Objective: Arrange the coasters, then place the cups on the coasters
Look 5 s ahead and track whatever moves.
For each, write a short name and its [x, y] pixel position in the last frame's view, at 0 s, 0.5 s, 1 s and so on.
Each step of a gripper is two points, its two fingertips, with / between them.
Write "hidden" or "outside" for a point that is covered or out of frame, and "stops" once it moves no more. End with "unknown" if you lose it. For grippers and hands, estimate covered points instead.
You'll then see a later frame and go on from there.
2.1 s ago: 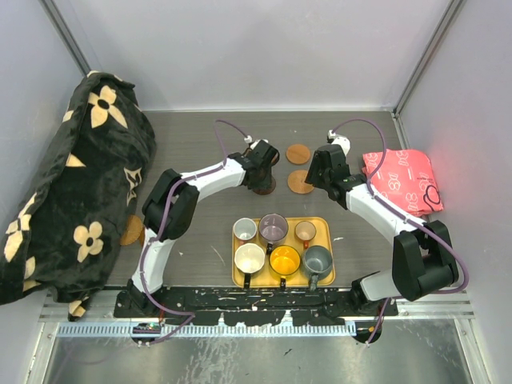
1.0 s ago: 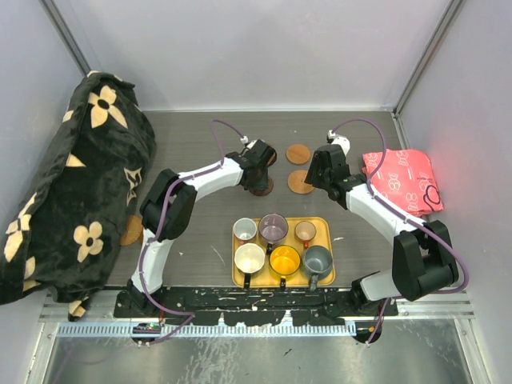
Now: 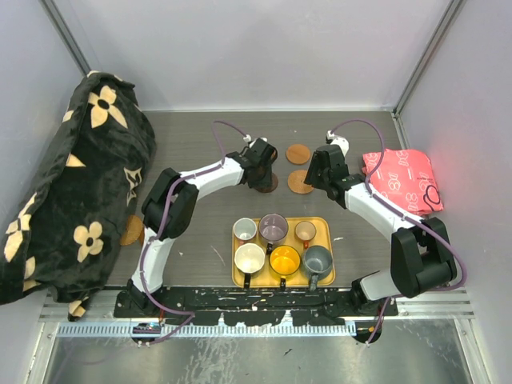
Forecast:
robot's left gripper: [264, 187]/[271, 187] [261, 188]/[268, 188] [259, 188]/[266, 188] [258, 188]/[265, 187] [258, 187]/[267, 188] [258, 174]/[267, 175] [233, 187]/[242, 187] [187, 197]/[196, 193] [164, 232]/[170, 228] [156, 243]/[161, 238] [153, 241]/[159, 236]
robot's right gripper: [308, 176]/[319, 179] [308, 176]/[319, 179] [308, 176]/[319, 179] [308, 176]/[319, 179] [308, 176]/[319, 179] [308, 178]/[318, 181] [302, 181]/[312, 184] stops

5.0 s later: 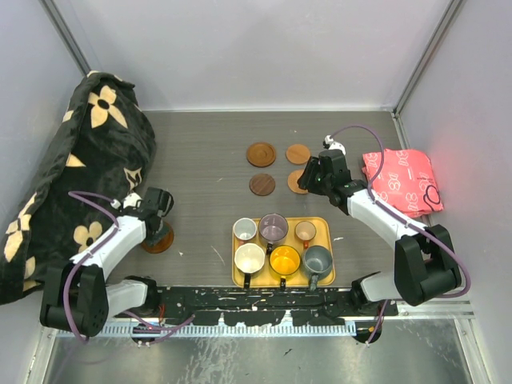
brown rimmed wooden coaster: [157, 238] [173, 221] [190, 205] [205, 189] [215, 173] [222, 162] [224, 159] [227, 155] stops
robot's left gripper: [153, 241]/[158, 236] [155, 238]/[162, 233] [181, 219]/[187, 216] [203, 188]/[208, 185] [213, 170]/[219, 167] [222, 158]/[227, 155] [225, 155]/[230, 152] [228, 151]/[233, 148] [229, 149]/[233, 146] [228, 150]/[232, 147] [225, 154]/[230, 151]

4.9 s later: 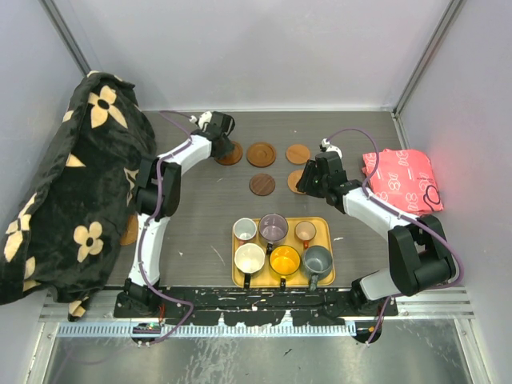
robot's left gripper: [225, 154]/[230, 151] [224, 157]/[228, 154] [224, 156]/[229, 153] [226, 153]/[232, 151] [209, 156]/[215, 154] [178, 199]/[185, 196] [146, 222]/[153, 219] [140, 230]/[147, 228] [137, 225]/[145, 224] [140, 223]/[147, 223] [144, 226]/[151, 224]

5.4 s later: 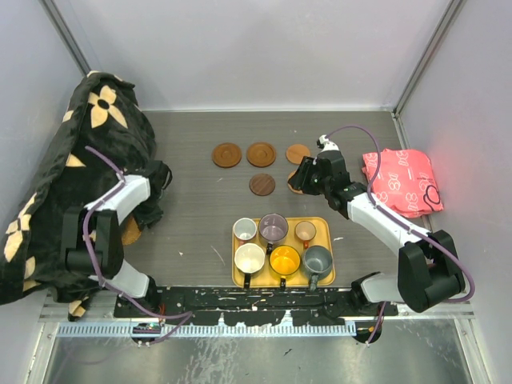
robot's left gripper: [141, 230]/[147, 227] [142, 230]/[148, 226] [140, 230]/[146, 226] [135, 231]/[141, 227] [140, 228]/[146, 225] [154, 223]/[161, 221] [152, 217]/[158, 215] [137, 194]/[147, 189] [129, 201]/[140, 194] [119, 200]/[130, 192] [115, 200]/[127, 192]
robot's right gripper: [289, 181]/[298, 183] [289, 181]/[298, 183] [289, 181]/[298, 184] [289, 181]/[298, 183] [289, 181]/[298, 183] [289, 181]/[298, 183] [289, 181]/[298, 183] [264, 188]/[274, 188] [210, 201]/[219, 197] [169, 229]/[177, 224] [146, 237]/[154, 231]

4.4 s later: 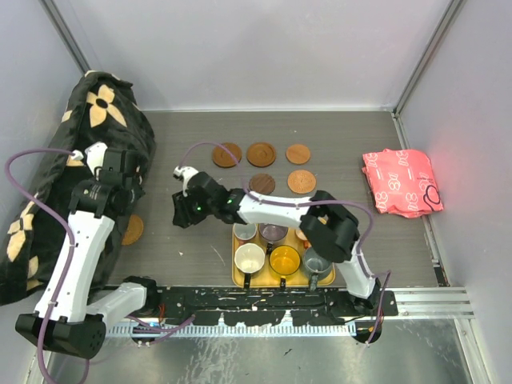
robot's left gripper: [121, 199]/[132, 192] [115, 200]/[127, 192] [115, 200]/[128, 192] [119, 213]/[133, 204] [136, 226]/[147, 217] [143, 225]/[154, 217] [148, 225]/[160, 218] [162, 226]/[176, 218] [154, 229]/[168, 220] [139, 233]/[154, 222] [139, 231]/[155, 220]
robot's right gripper: [174, 223]/[182, 218] [149, 238]/[157, 232] [158, 241]/[166, 235] [176, 212]/[185, 205] [238, 178]/[250, 174] [288, 167]/[312, 168] [294, 167]/[321, 171] [295, 167]/[322, 172] [292, 170]/[318, 174] stops

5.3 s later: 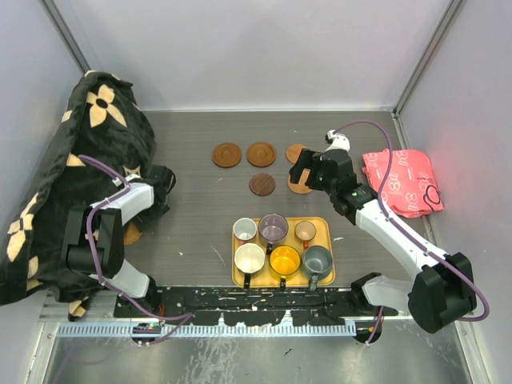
robot's left gripper: [139, 229]/[154, 217] [144, 225]/[152, 218] [145, 228]/[147, 227] [139, 231]/[141, 229] [134, 229]/[137, 227] [138, 228]/[140, 226] [156, 223]/[157, 222] [147, 222]/[149, 220] [134, 226]/[136, 225] [133, 229]/[136, 227] [140, 228]/[142, 227]

